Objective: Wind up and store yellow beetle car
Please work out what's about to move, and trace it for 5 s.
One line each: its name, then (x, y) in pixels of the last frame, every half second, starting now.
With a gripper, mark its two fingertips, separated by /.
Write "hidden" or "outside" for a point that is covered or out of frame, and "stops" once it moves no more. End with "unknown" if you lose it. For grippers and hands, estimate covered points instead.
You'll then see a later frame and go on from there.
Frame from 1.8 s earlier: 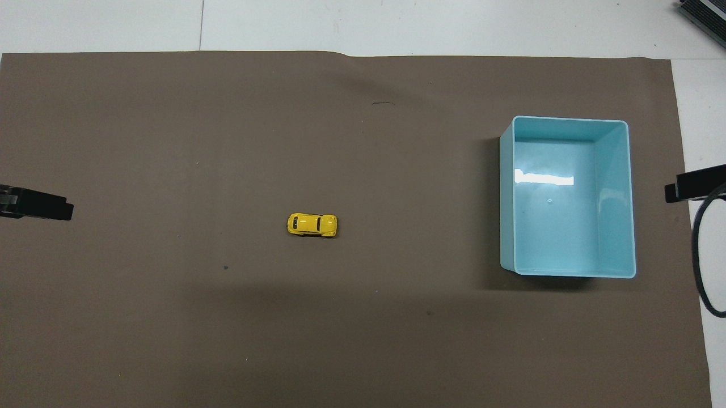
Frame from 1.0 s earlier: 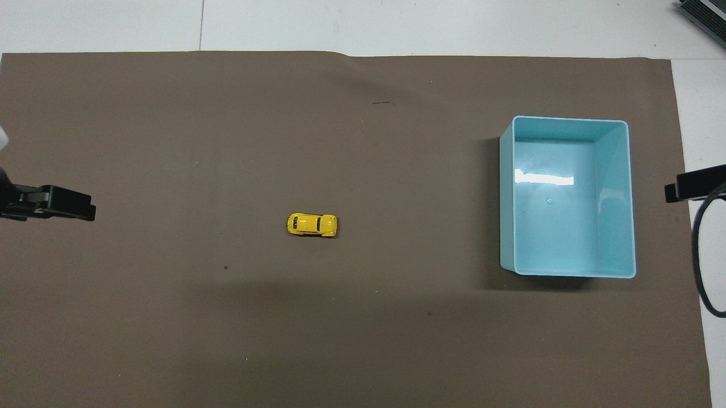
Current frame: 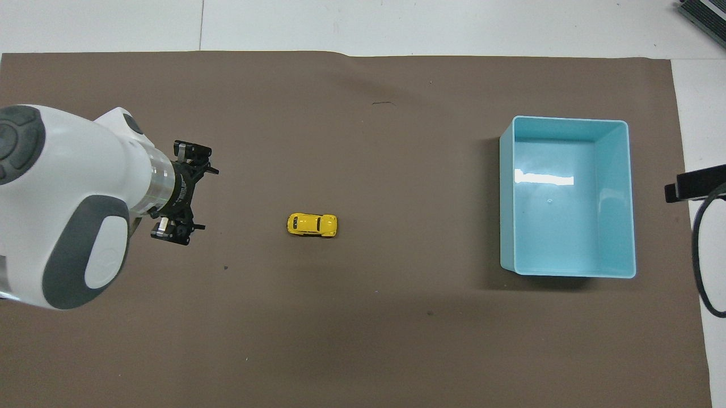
yellow beetle toy car: (312, 224) (312, 224) (312, 224) (312, 224) (312, 224) (310, 224) (287, 220) (266, 216) (281, 212) (344, 204) (443, 191)
robot's left gripper: (208, 173)/(192, 223) (265, 183)/(269, 229) (298, 200)/(306, 241) (308, 207)/(318, 246) (311, 210)/(319, 239) (311, 214)/(316, 233) (289, 208)/(293, 227) (260, 205)/(265, 223) (252, 200)/(257, 223) (238, 183)/(245, 225) (219, 165)/(217, 212)

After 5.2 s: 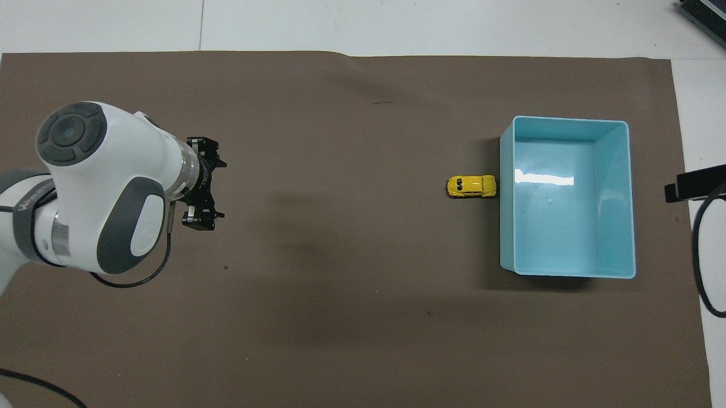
robot's left gripper: (213, 161)/(205, 209) (195, 163)/(166, 205) (160, 187)/(112, 211) (117, 203)/(59, 208) (76, 212)/(6, 214) (75, 219)/(5, 220) (70, 219)/outside (78, 222)/(9, 224) stops
robot's right gripper: outside/(672, 193) outside/(672, 193) outside/(672, 193) outside/(672, 193) outside/(674, 193) outside/(674, 196) (708, 185)/(656, 219) (652, 171)/(626, 223) (582, 160)/(574, 211) (522, 155)/(520, 200) (502, 155)/(504, 198)

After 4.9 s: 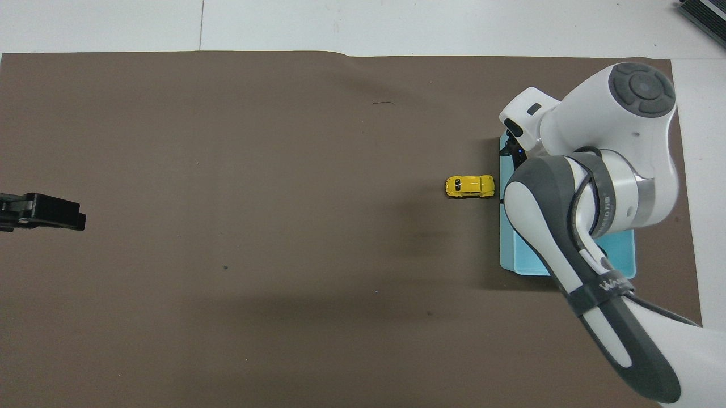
yellow beetle toy car: (470, 186) (470, 186) (470, 186) (470, 186) (470, 186) (467, 180) (463, 170) (509, 171) (565, 183) (566, 201) (562, 211)
robot's right gripper: (507, 155)/(508, 199) (489, 155)/(491, 196) (471, 158)/(473, 196) (469, 165)/(471, 202) (466, 173)/(468, 194) (456, 165)/(457, 184) (459, 155)/(459, 176) (521, 157)/(521, 179) (563, 175)/(565, 195) (561, 197)/(563, 217) (557, 203)/(559, 222)

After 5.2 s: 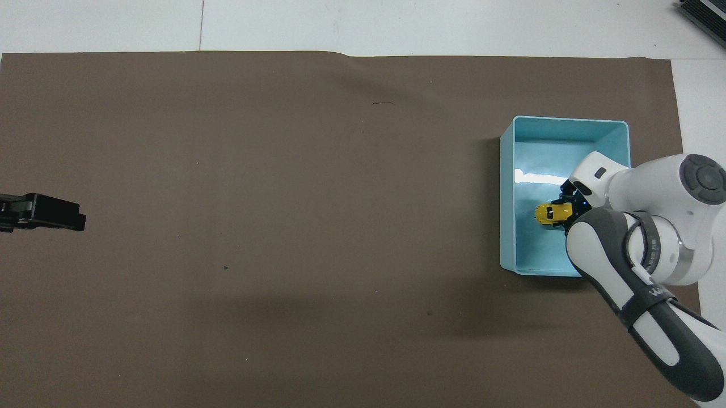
robot's right gripper: (555, 204)/(557, 223) (553, 203)/(555, 224) (555, 192)/(558, 231) (564, 176)/(568, 217) (581, 148)/(583, 193) (583, 132)/(581, 179) (583, 131)/(579, 179) (618, 131)/(602, 181) (636, 146)/(605, 191) (635, 158)/(591, 191) (656, 177)/(602, 195)

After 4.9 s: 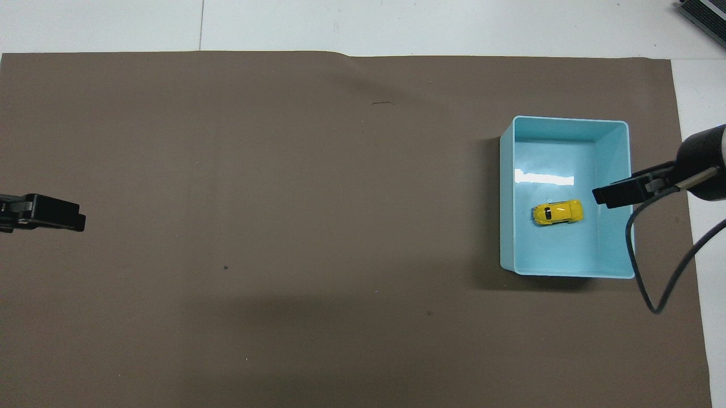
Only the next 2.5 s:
robot's right gripper: (650, 175)/(598, 195) (673, 189)/(613, 196) (673, 199)/(611, 198) (686, 202)/(621, 201) stops

